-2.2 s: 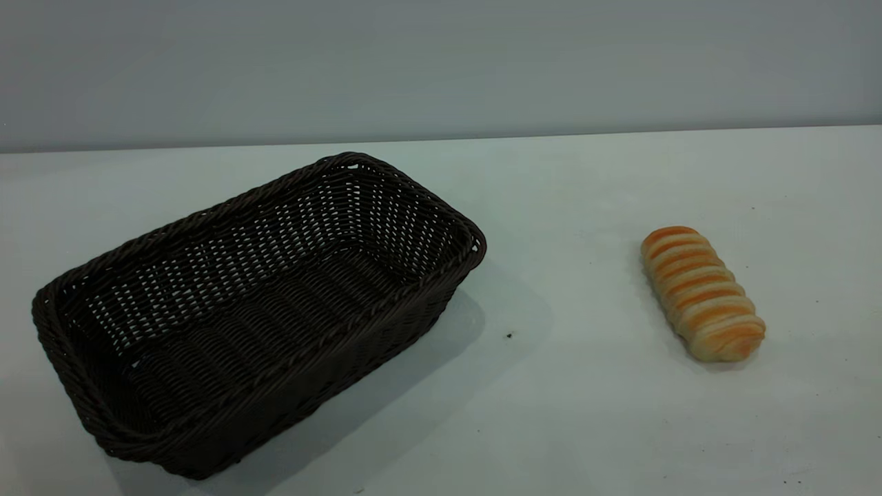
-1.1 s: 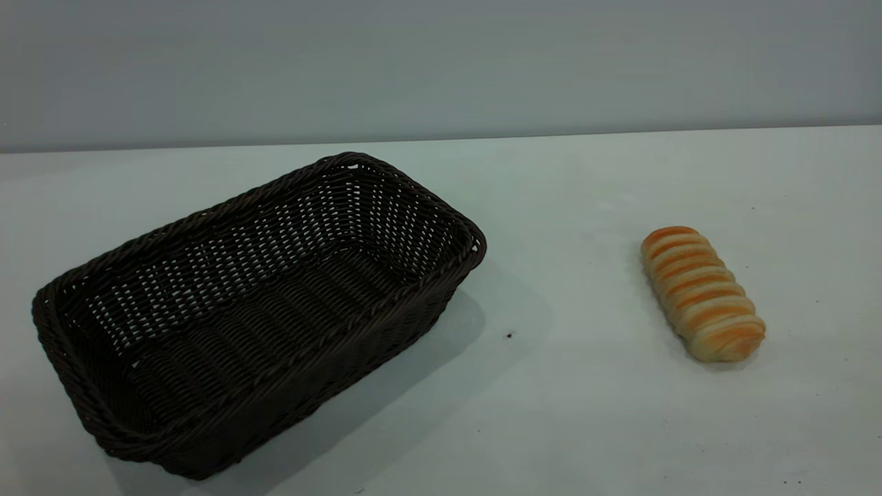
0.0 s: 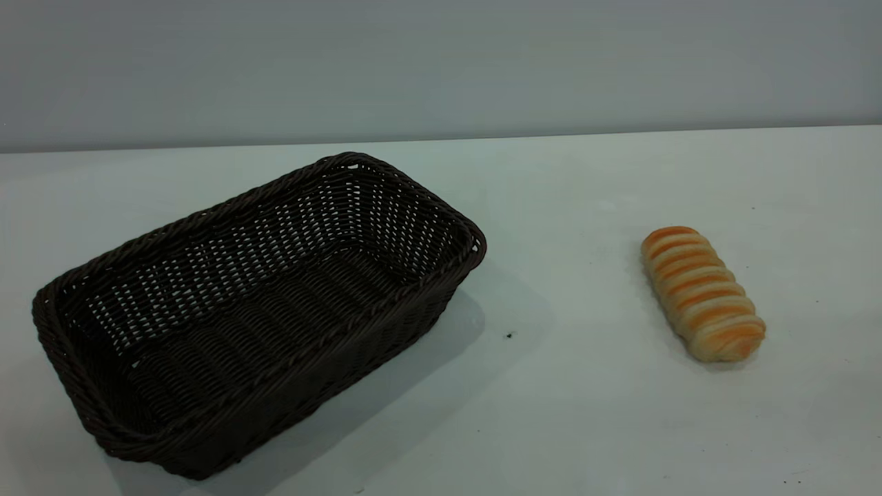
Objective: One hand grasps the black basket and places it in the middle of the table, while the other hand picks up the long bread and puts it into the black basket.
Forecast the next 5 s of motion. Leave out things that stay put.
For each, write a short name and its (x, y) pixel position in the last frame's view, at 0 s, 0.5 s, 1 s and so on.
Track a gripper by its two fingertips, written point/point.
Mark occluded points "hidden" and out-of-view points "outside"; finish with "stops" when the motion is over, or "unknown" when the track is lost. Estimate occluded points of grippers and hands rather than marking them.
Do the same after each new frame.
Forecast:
black wicker basket: (258, 311) (258, 311) (258, 311) (258, 311) (258, 311) (258, 311) (258, 311) (258, 311) (257, 312) (245, 319) (241, 324)
robot's left gripper: outside outside outside outside outside/(16, 129) (14, 250)/(81, 220) outside/(2, 294) outside/(34, 310) outside/(69, 337) (29, 409)/(96, 377) (61, 391)/(81, 381)
robot's right gripper: outside outside outside (868, 31)/outside outside outside outside outside stops

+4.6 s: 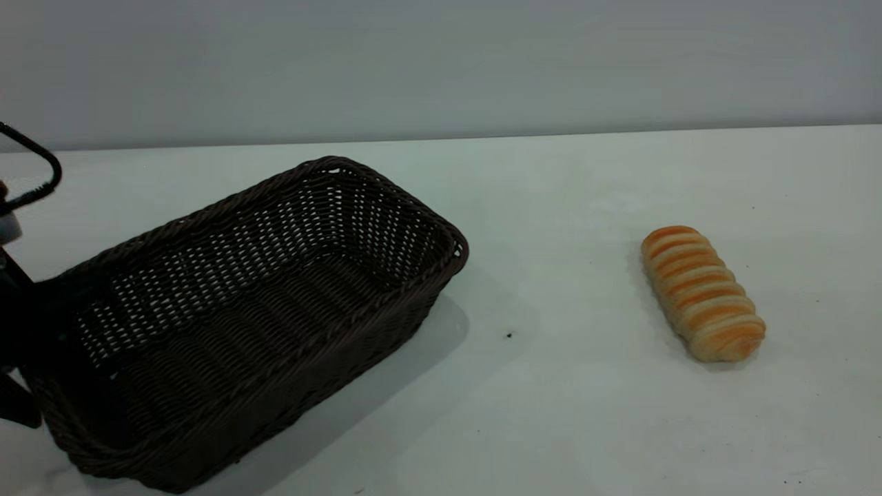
black wicker basket: (240, 321) (241, 325) (275, 314) (345, 303) (368, 307) (363, 324) (369, 324) (376, 317) stops
robot's left gripper: (34, 416)/(95, 387) (64, 387)/(85, 377) (108, 318)/(127, 313) (214, 275)/(229, 269) (215, 322)/(229, 316) (202, 331)/(217, 325) (186, 347)/(244, 321) (168, 257)/(226, 229) (113, 130)/(174, 103) outside outside
robot's right gripper: outside outside outside outside outside outside outside outside outside (770, 148)/(804, 159) (741, 157)/(774, 161)

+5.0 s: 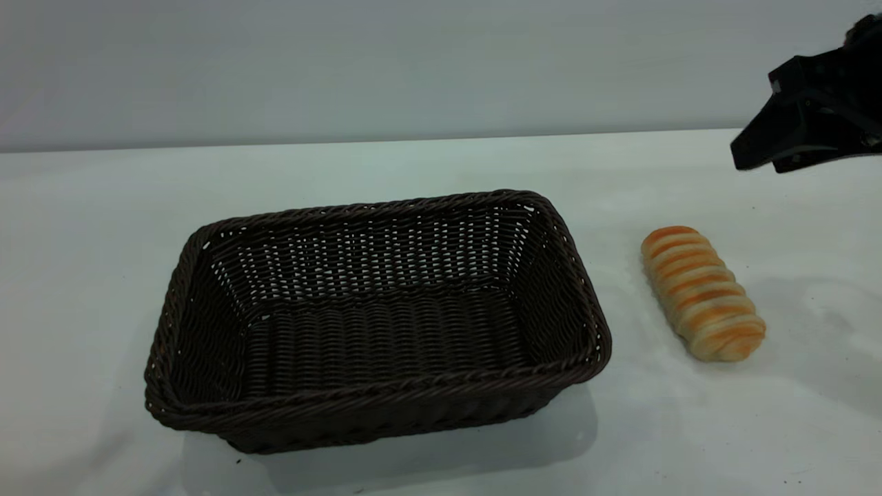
long bread: (703, 293) (703, 293) (703, 294) (706, 267) (710, 188) (589, 197) (452, 246) (482, 305) (497, 318) stops
robot's right gripper: (744, 162)/(776, 165) (734, 283)/(765, 277) (714, 307)/(744, 301) (712, 327)/(736, 322) (727, 264)/(730, 264) (588, 76)/(591, 75) (483, 257)/(485, 255) (432, 311)/(464, 285) (478, 9)/outside outside outside

